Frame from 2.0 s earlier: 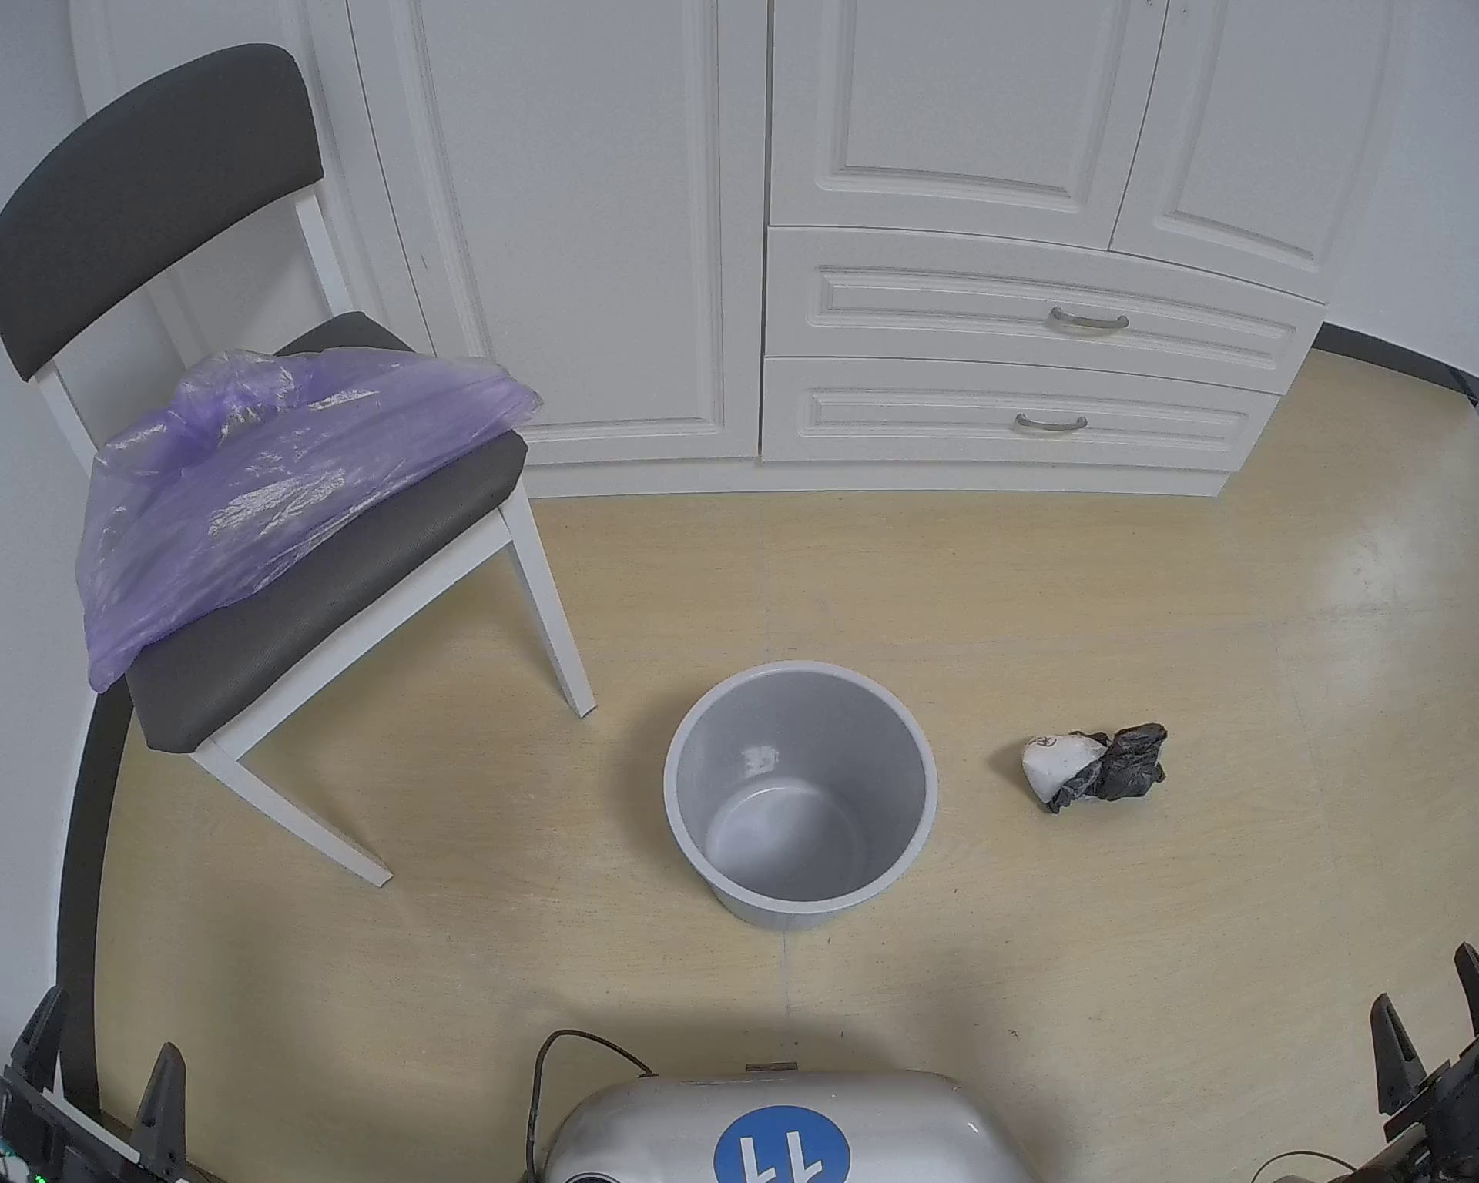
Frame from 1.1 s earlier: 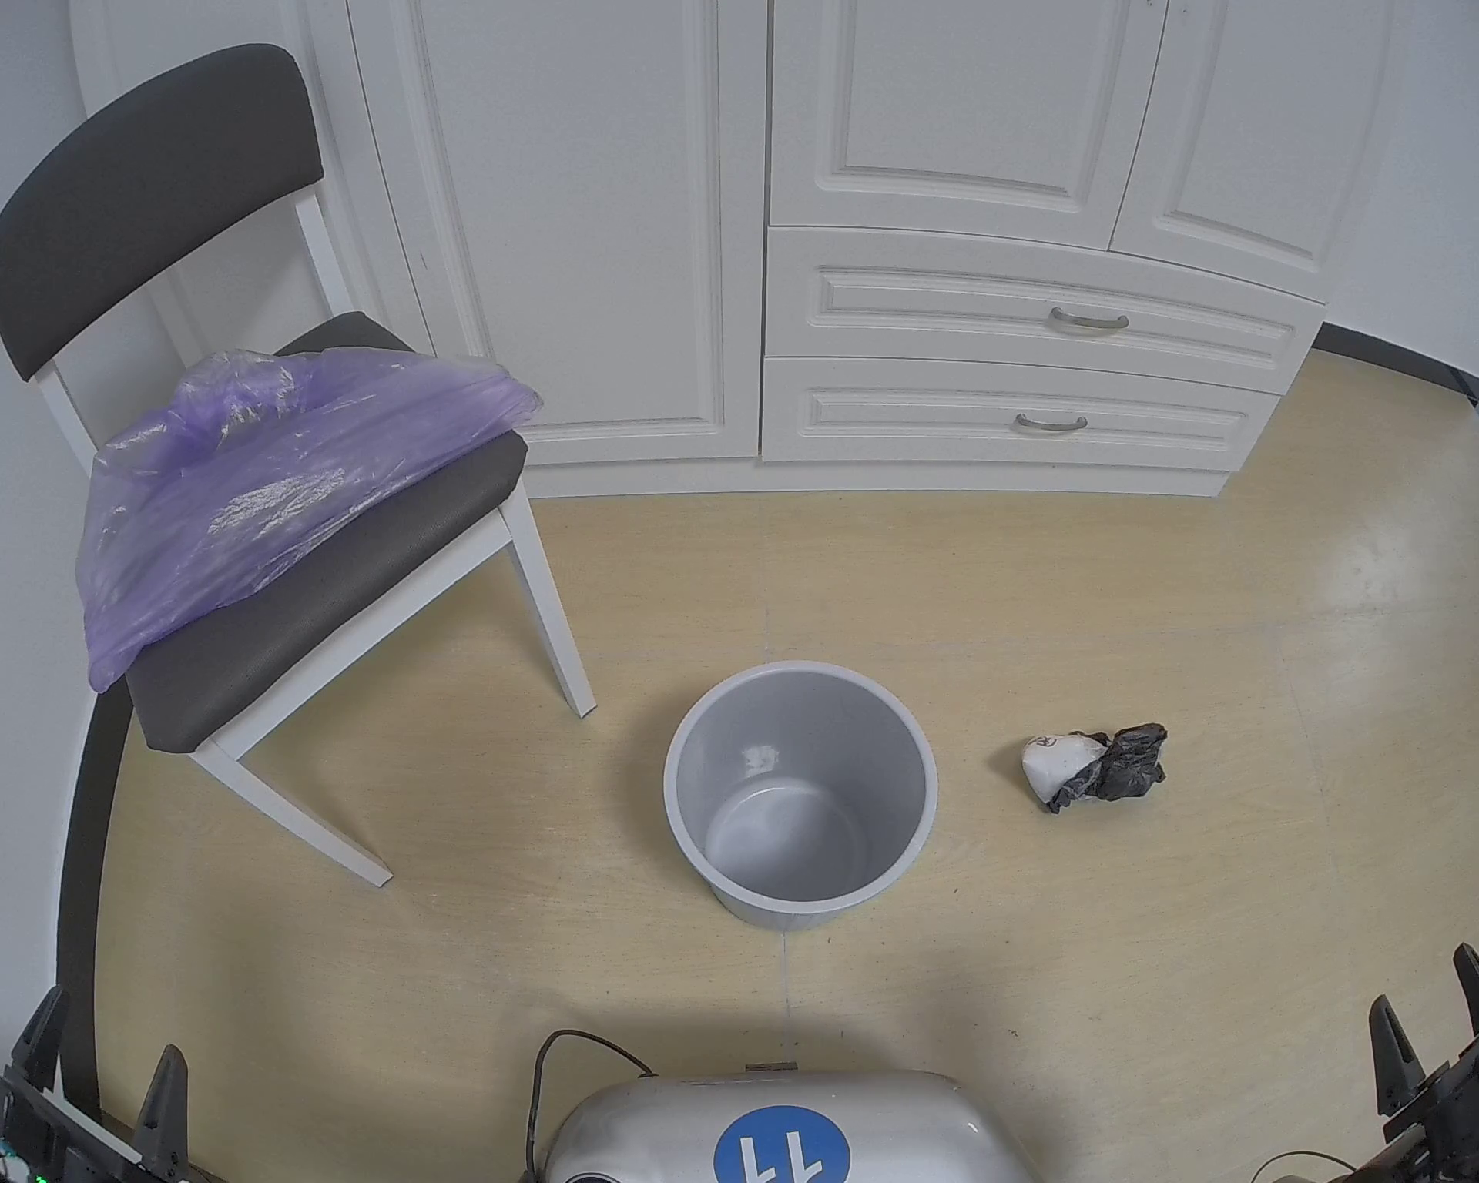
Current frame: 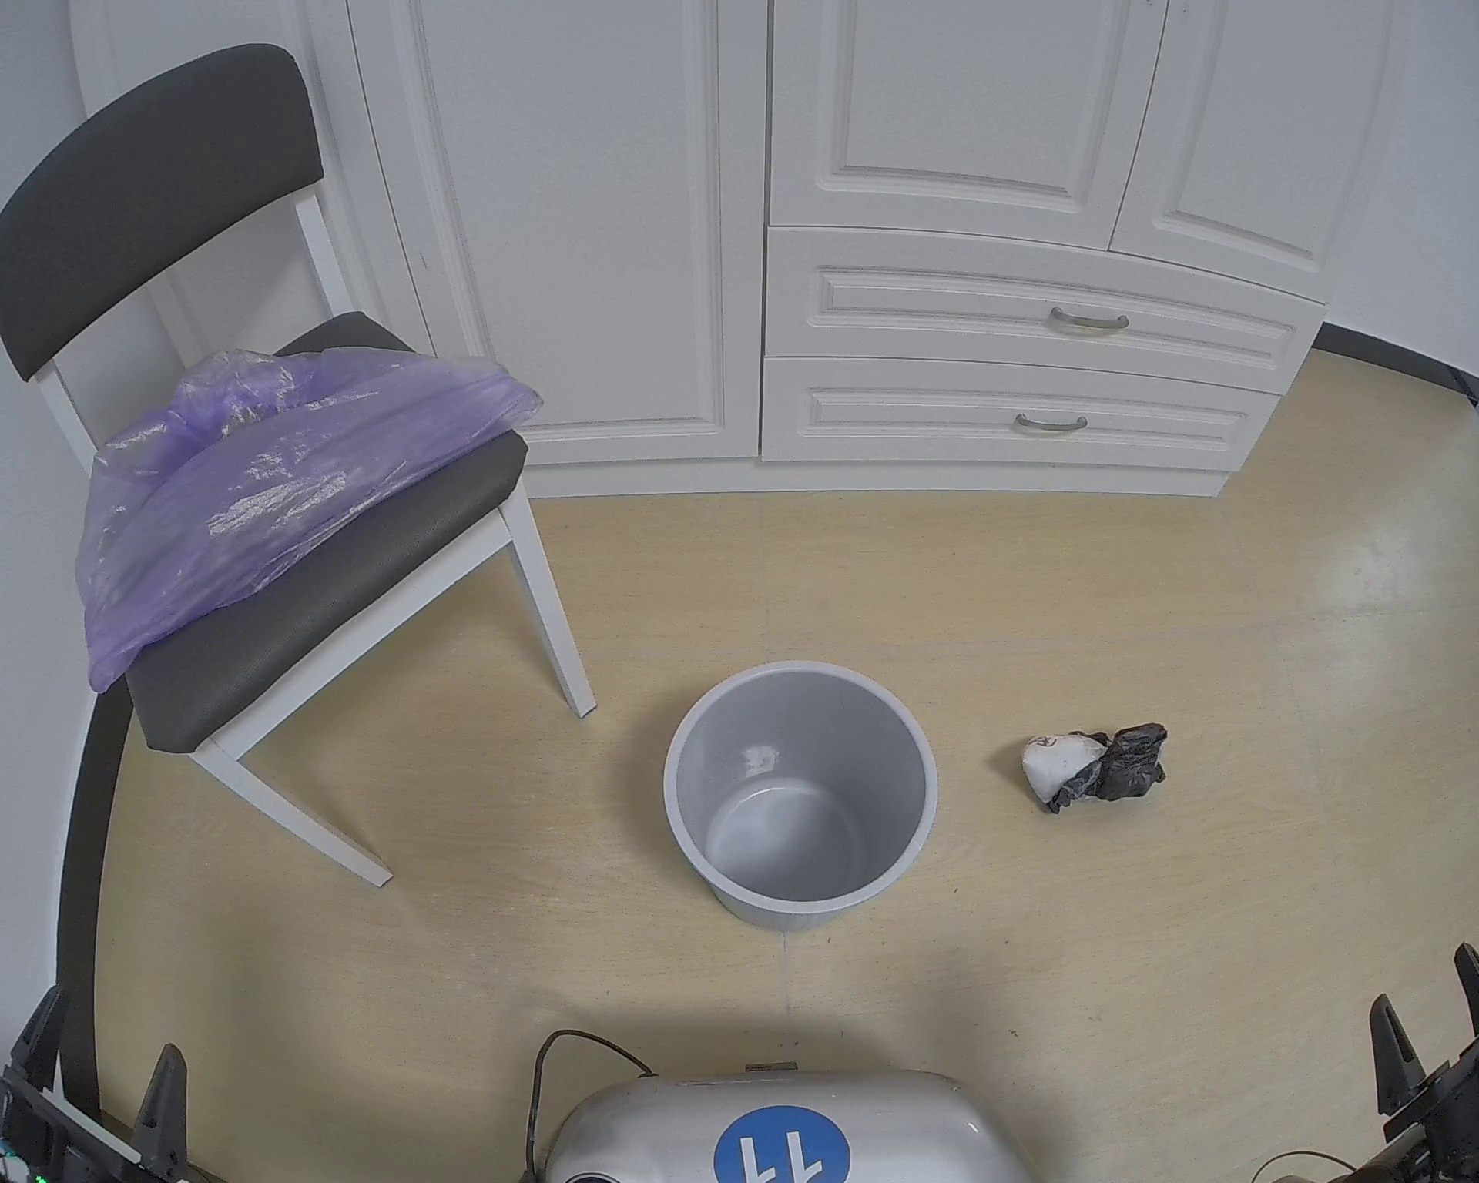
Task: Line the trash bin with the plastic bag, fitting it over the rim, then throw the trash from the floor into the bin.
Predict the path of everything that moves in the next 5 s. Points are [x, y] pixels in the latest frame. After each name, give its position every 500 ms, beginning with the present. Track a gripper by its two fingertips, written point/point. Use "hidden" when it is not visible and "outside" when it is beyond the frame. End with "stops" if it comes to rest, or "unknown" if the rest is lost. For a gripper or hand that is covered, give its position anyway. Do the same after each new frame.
robot's left gripper: [69, 996]/[177, 1053] [69, 996]/[176, 1053] [70, 994]/[182, 1056] [66, 994]/[175, 1052] [67, 996]/[174, 1050] [64, 992]/[175, 1051] [18, 949]/[117, 1014] outside/[4, 826] outside/[90, 711] [1, 604]/[111, 624] outside/[83, 628]
robot's right gripper: [1381, 1001]/[1459, 953] [1380, 1002]/[1459, 953] [1376, 1007]/[1457, 952] [1388, 994]/[1469, 937] [1443, 943]/outside [1469, 801]/outside [1425, 699]/outside [1412, 716]/outside [1411, 693]/outside [1413, 570]/[1468, 591] [1352, 530]/[1421, 569]

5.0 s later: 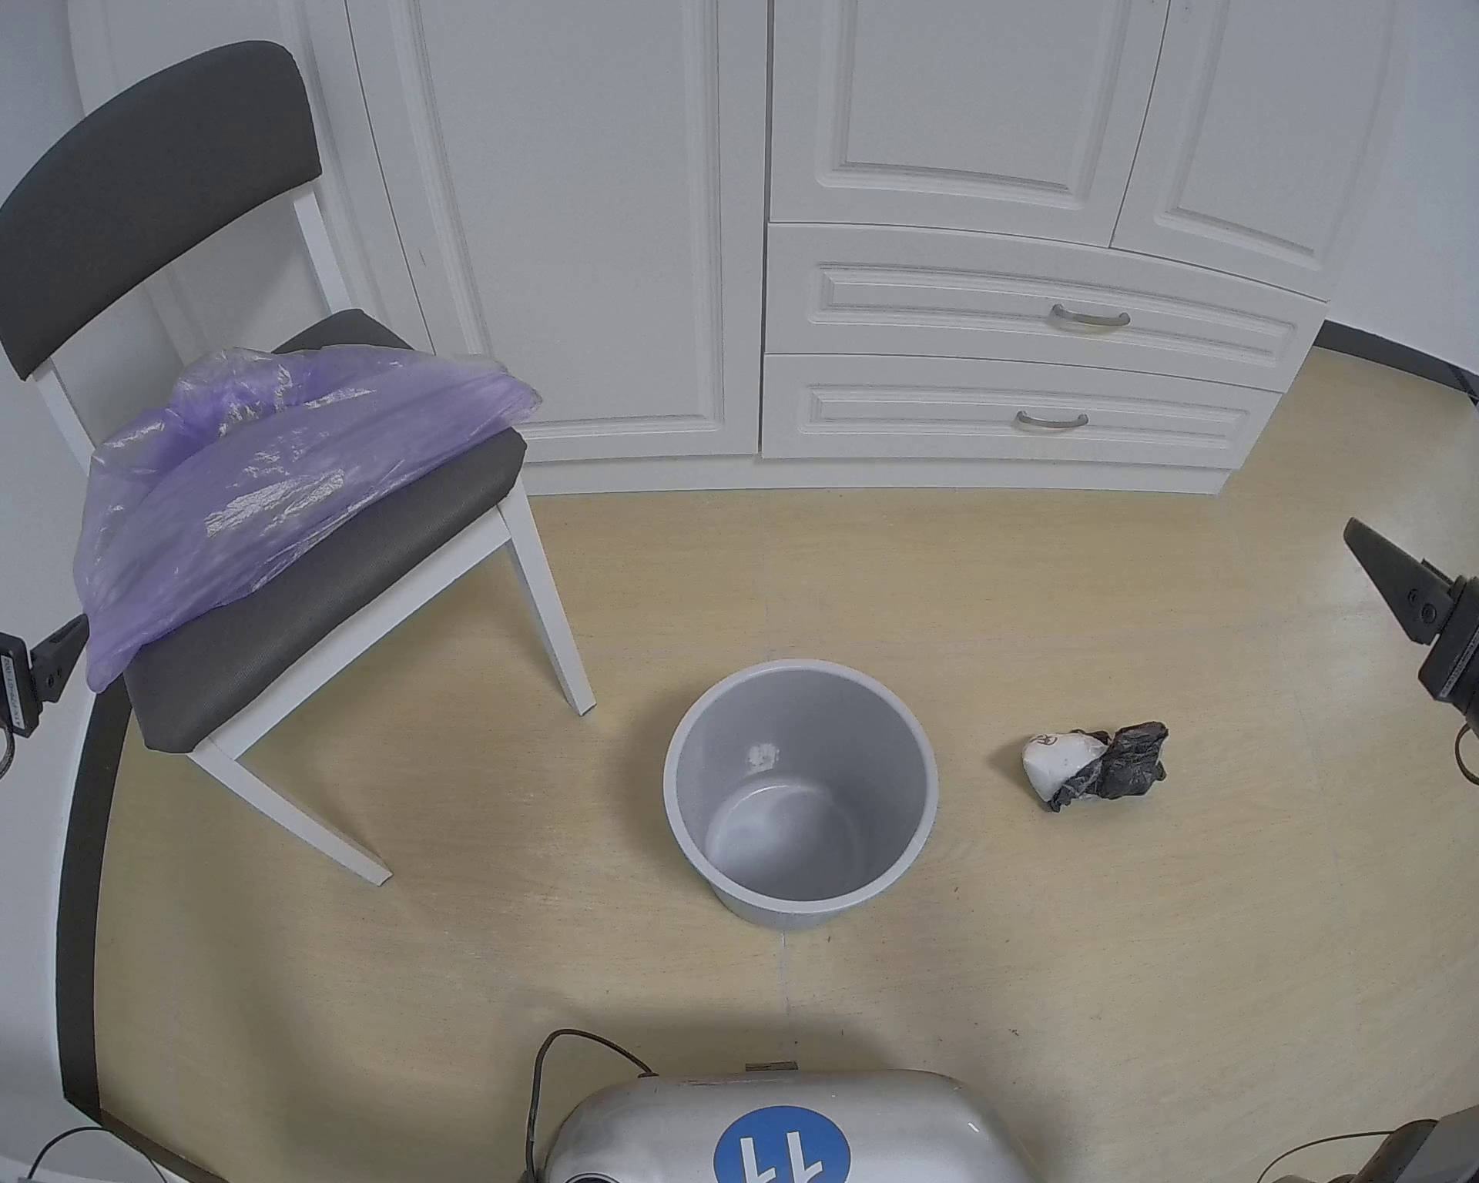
purple plastic bag: [270, 474] [270, 474] [270, 474] [270, 474] [271, 471] [272, 463] [280, 454] [287, 441] [287, 444] [296, 451] [332, 430]
robot's left gripper: outside/[83, 628] outside/[80, 647] [33, 651]/[108, 662] [38, 667]/[114, 681] [46, 694]/[119, 704] [47, 669]/[110, 645] [49, 631]/[107, 595] [61, 607]/[117, 574] [100, 583]/[103, 581] [117, 589]/[121, 588] [178, 539]/[183, 538]
robot's right gripper: [1352, 530]/[1421, 569] [1339, 553]/[1410, 586] [1354, 548]/[1423, 584] [1358, 545]/[1426, 581] [1348, 560]/[1417, 593] [1351, 549]/[1419, 584] [1350, 544]/[1418, 579] [1352, 539]/[1419, 576] [1356, 531]/[1422, 569] [1364, 525]/[1429, 564] [1380, 516]/[1442, 553]

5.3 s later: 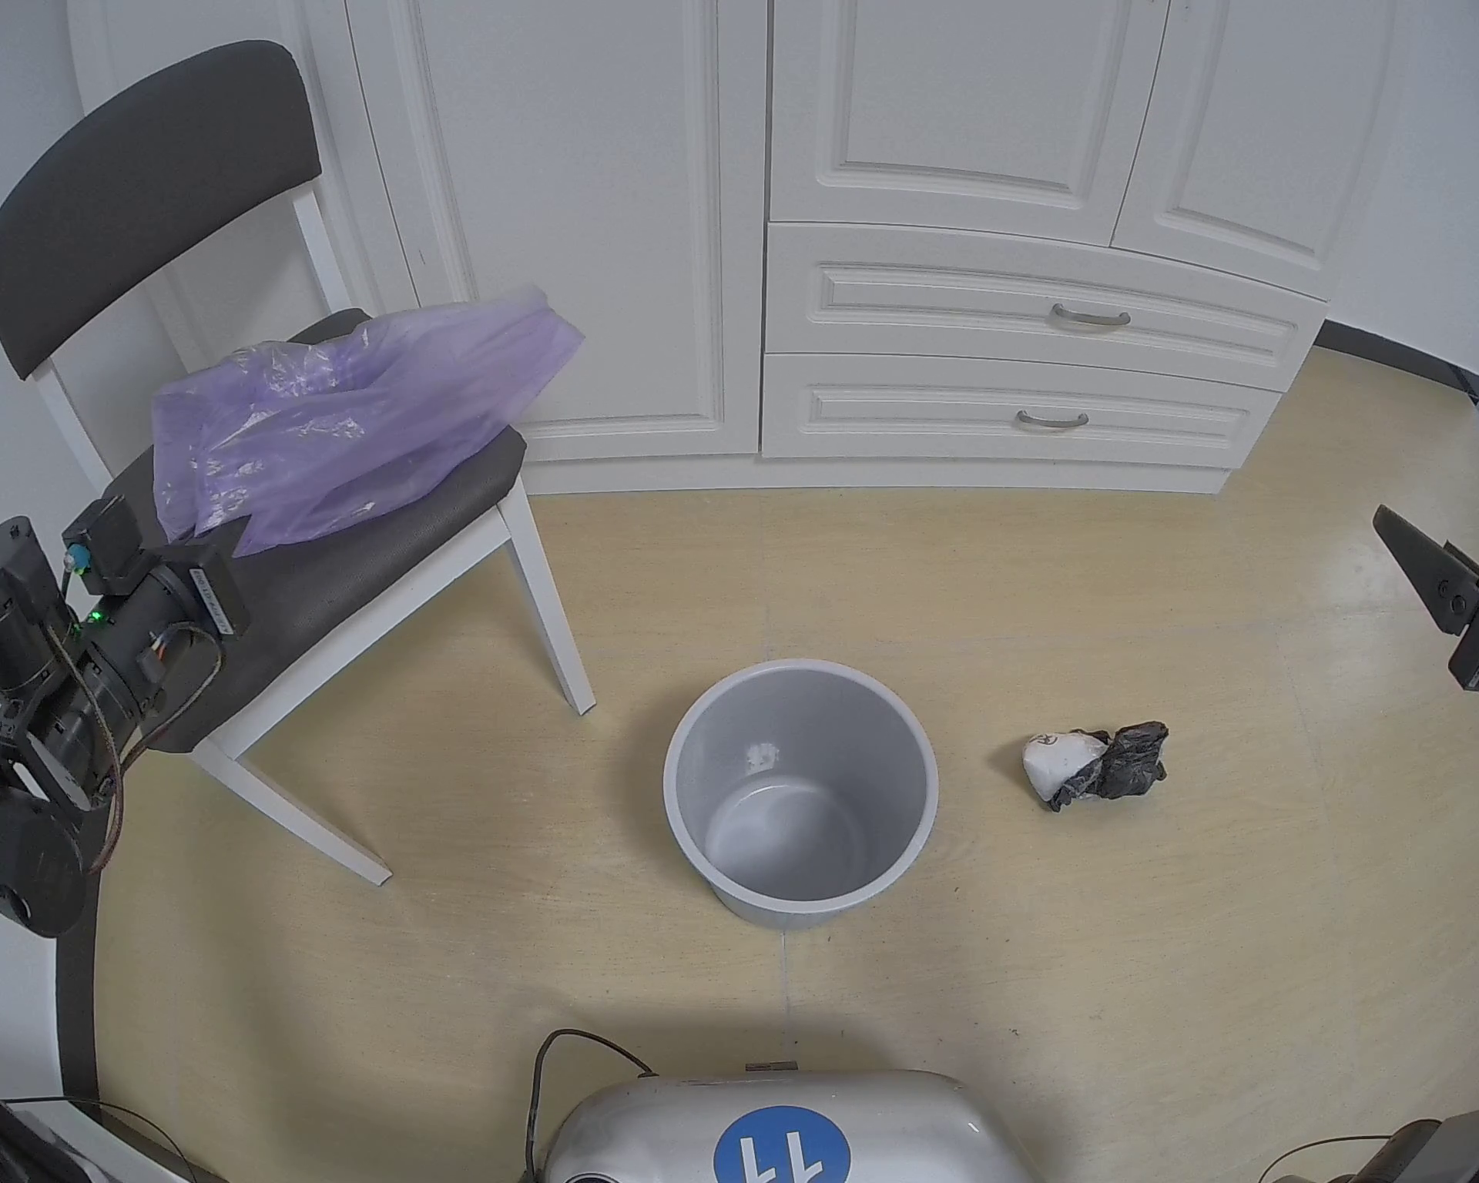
purple plastic bag: [354, 418] [400, 451] [441, 492] [470, 495] [502, 520] [571, 610] [649, 658] [714, 700] [700, 714] [636, 682] [625, 641]
robot's left gripper: [243, 513]/[248, 512] [350, 527]/[357, 528] [424, 556]/[433, 558] [389, 530]/[398, 533] [423, 539]/[433, 543] [522, 607]/[533, 612] [553, 621]/[564, 629] [603, 662]/[615, 670] [651, 624]/[664, 629] [626, 586]/[639, 590] [635, 581]/[647, 585]
robot's right gripper: [1382, 516]/[1445, 550] [1364, 537]/[1432, 562] [1353, 562]/[1426, 573] [1332, 585]/[1411, 587] [1340, 592]/[1420, 583] [1313, 631]/[1398, 614] [1293, 659]/[1382, 635] [1288, 669]/[1378, 643] [1290, 680]/[1381, 652] [1274, 676]/[1366, 644] [1122, 651]/[1234, 628]

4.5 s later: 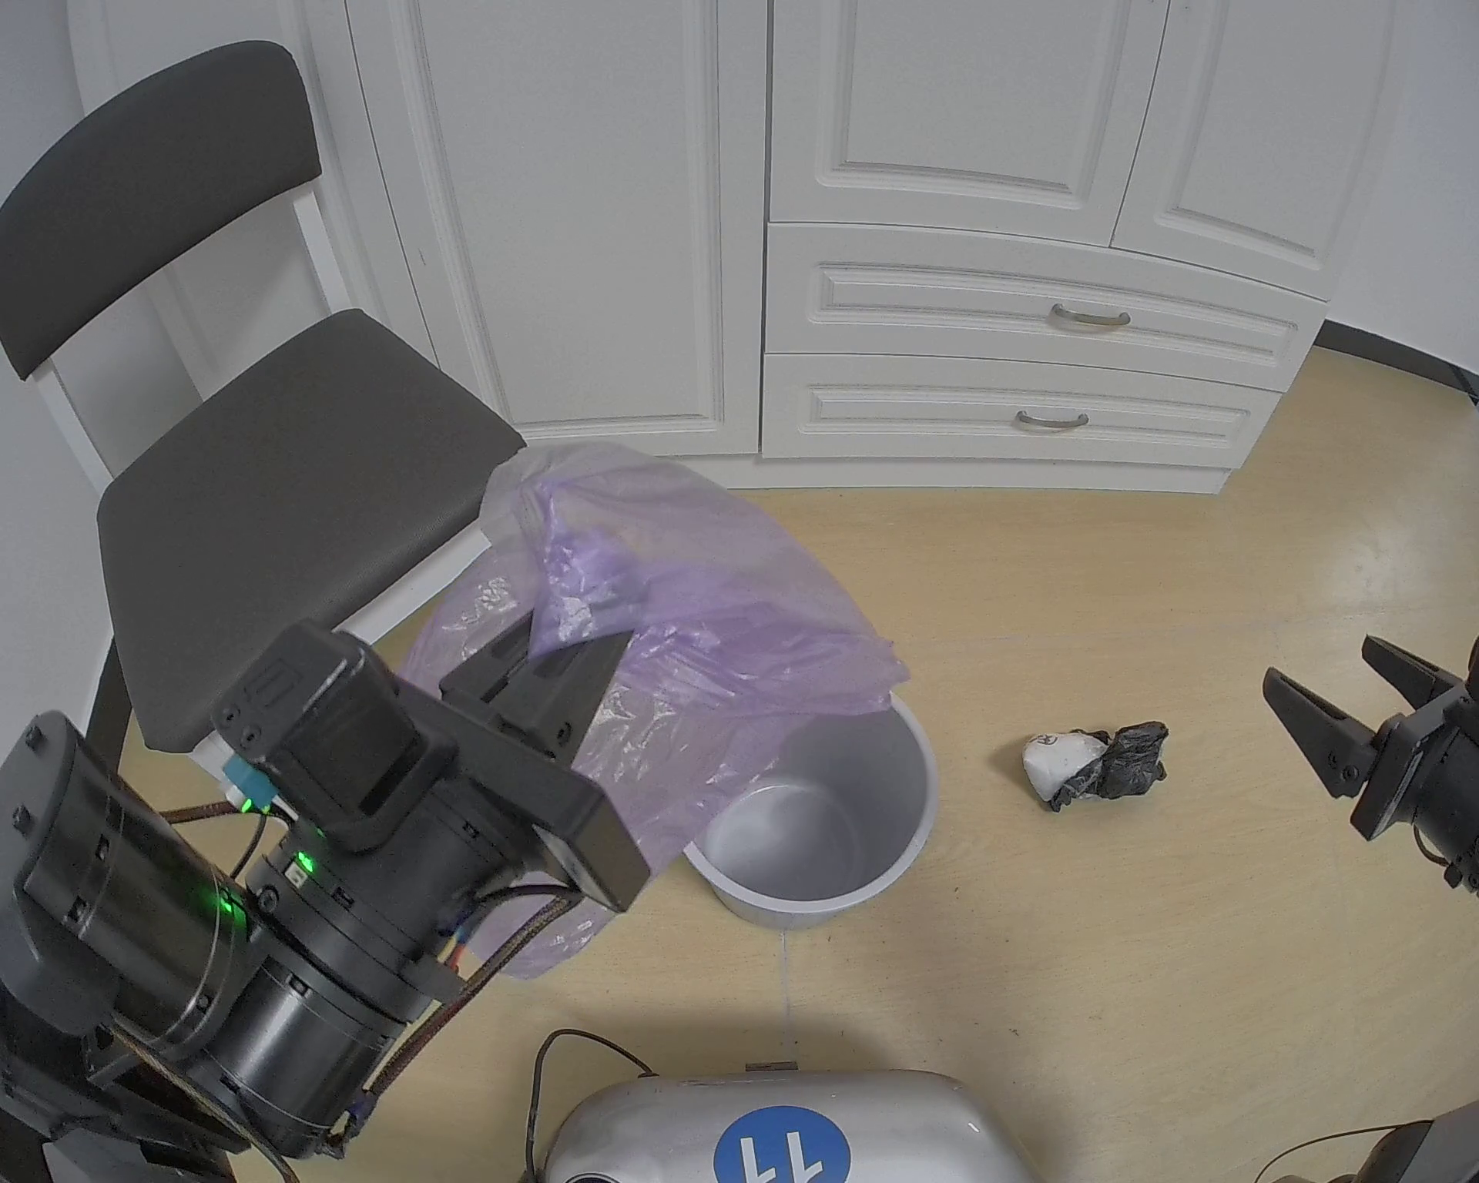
purple plastic bag: [636, 682] [625, 641] [622, 610] [649, 635] [679, 714] [710, 794] [731, 858] [713, 860] [695, 863] [682, 867] [677, 876]
robot's left gripper: [626, 586]/[639, 590] [635, 581]/[647, 585] [615, 522]/[629, 525] [639, 576]/[652, 580] [767, 768]/[777, 778] [673, 779]/[680, 790] [655, 792]/[662, 804] [622, 829]/[628, 844] [580, 828]/[585, 845] [561, 796]/[566, 813] [556, 775]/[561, 791]
robot's right gripper: [1274, 676]/[1366, 644] [1122, 651]/[1234, 628] [1055, 725]/[1173, 690] [1038, 693]/[1153, 663] [1055, 710]/[1168, 679] [1064, 771]/[1173, 728] [1124, 731]/[1210, 701] [1096, 759]/[1186, 727] [1068, 827]/[1155, 778] [1033, 900]/[1117, 842] [1034, 939]/[1112, 860]

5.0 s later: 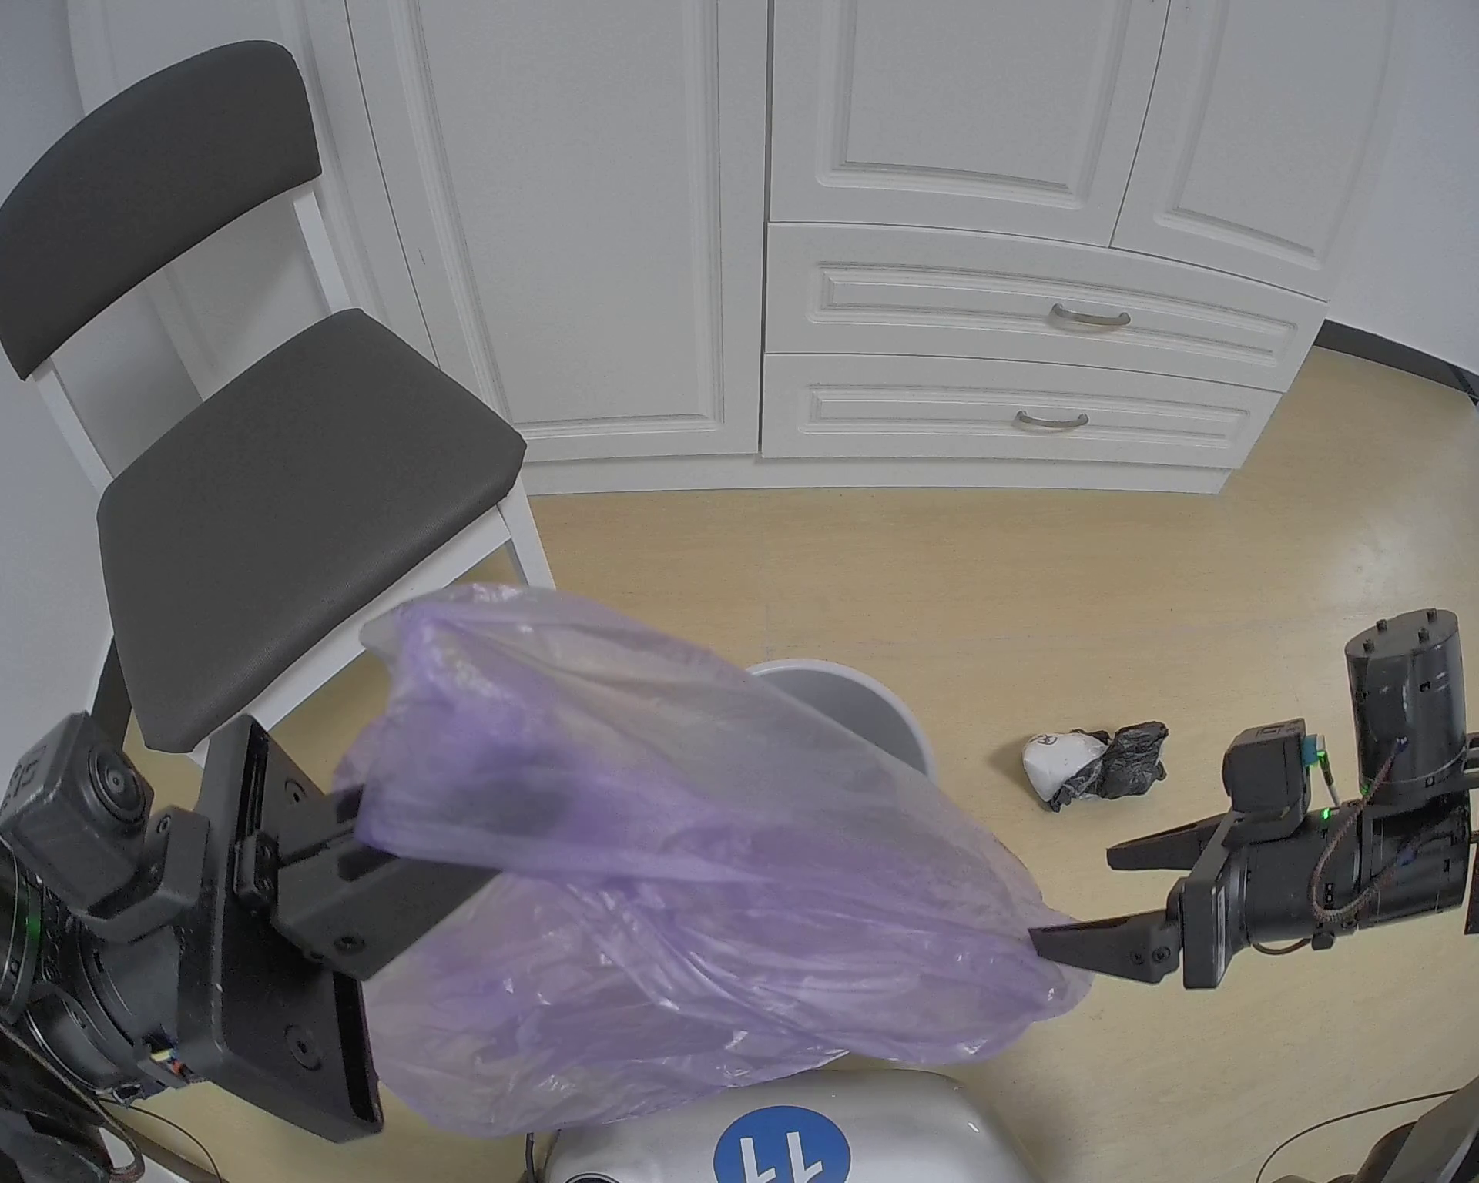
purple plastic bag: [677, 876] [629, 855] [603, 795] [592, 772] [588, 769] [594, 795] [610, 843] [617, 888] [578, 910] [530, 925] [550, 954]
robot's left gripper: [556, 775]/[561, 791] [495, 709]/[499, 724] [448, 662]/[451, 676] [403, 672]/[405, 687] [424, 670]/[426, 684] [438, 693]/[440, 709] [483, 864]/[485, 887] [509, 972]/[511, 999] [455, 1006]/[456, 1036] [384, 1062]/[382, 1097] [411, 988]/[410, 1019]
robot's right gripper: [1034, 939]/[1112, 860] [991, 1063]/[1064, 949] [980, 1049]/[1059, 945] [1021, 909]/[1104, 837] [1066, 881]/[1144, 818] [1016, 924]/[1097, 859] [954, 831]/[1046, 800] [920, 814]/[1012, 793] [903, 849]/[992, 829] [895, 874]/[975, 837] [937, 1080]/[1008, 973]

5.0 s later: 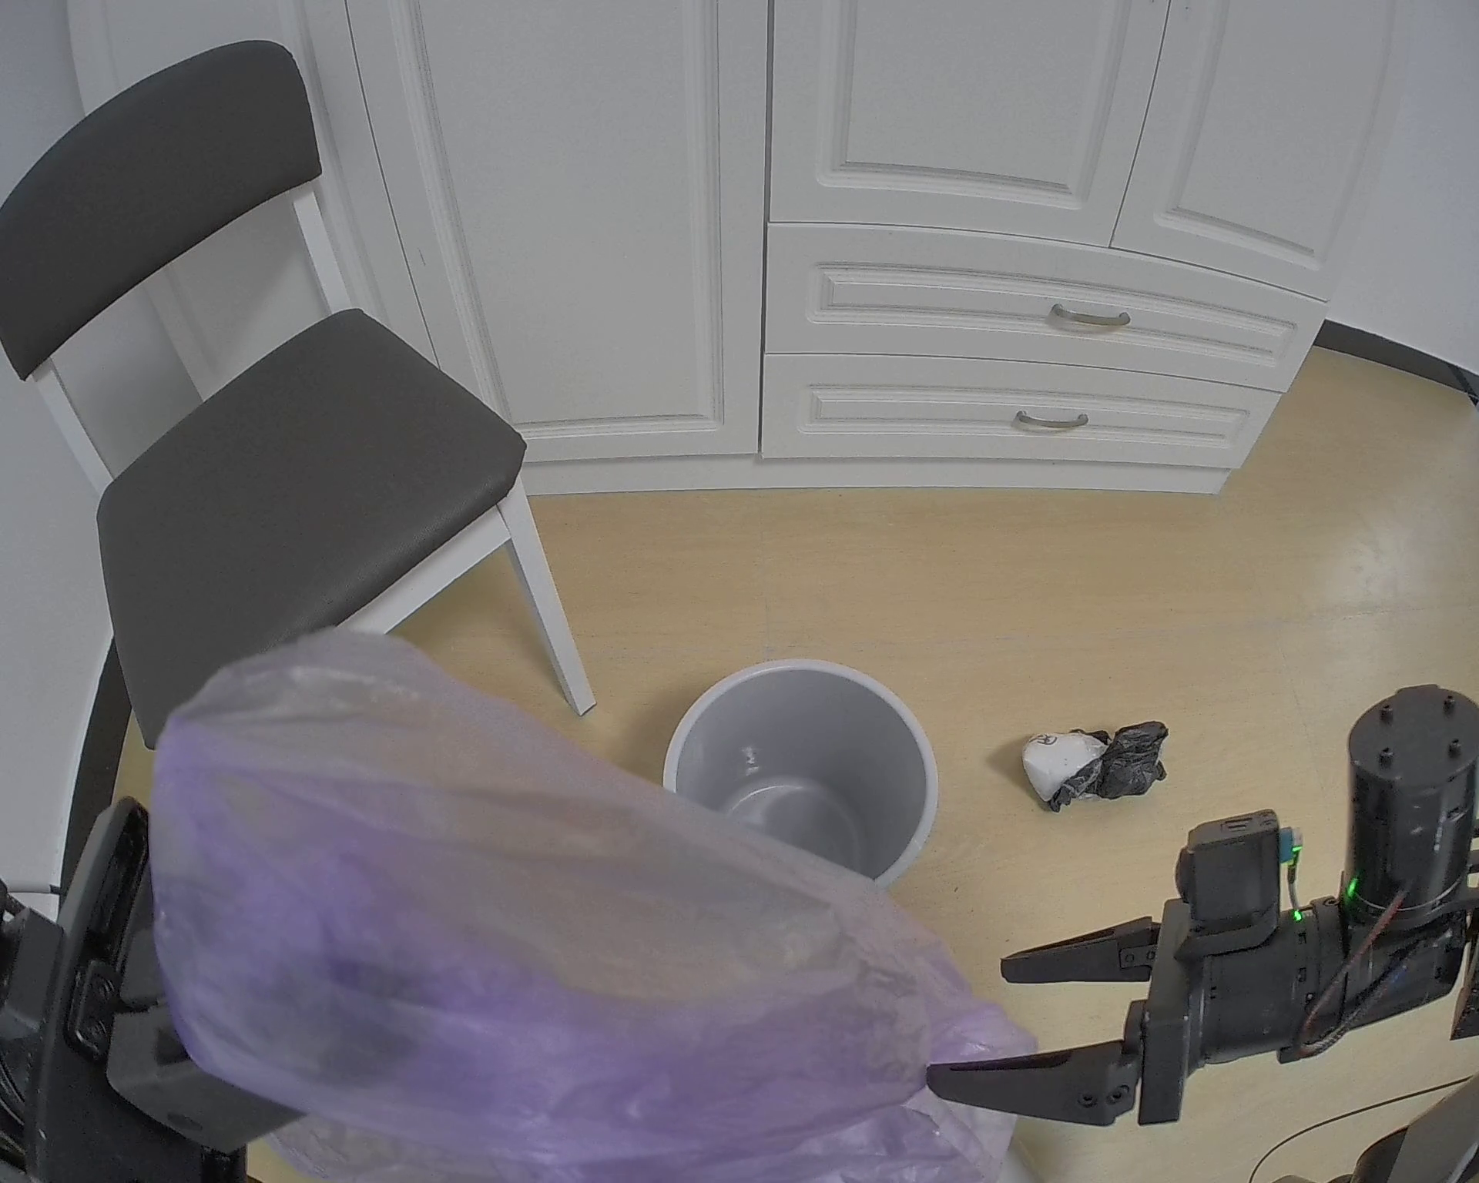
purple plastic bag: [550, 954] [606, 973] [617, 961] [582, 938] [578, 980] [575, 1026] [539, 1059] [455, 1043] [372, 1000] [359, 955] [450, 942]
robot's left gripper: [411, 988]/[410, 1019] [438, 962]/[438, 991] [444, 993]/[444, 1022] [424, 1109]/[423, 1139] [419, 1082]/[418, 1111] [429, 1108]/[428, 1138] [445, 1103]/[444, 1133] [344, 1084]/[341, 1118] [157, 998]/[151, 1037] [122, 979]/[114, 1018] [290, 940]/[286, 972]
robot's right gripper: [937, 1080]/[1008, 973] [999, 1164]/[1053, 994] outside/[1002, 1034] [985, 1040]/[1072, 904] [1042, 969]/[1121, 854] [954, 1068]/[1044, 949] [934, 1179]/[1012, 1037] outside/[961, 1072] outside/[914, 1088] [740, 1105]/[843, 1030] [736, 1134]/[837, 1046]

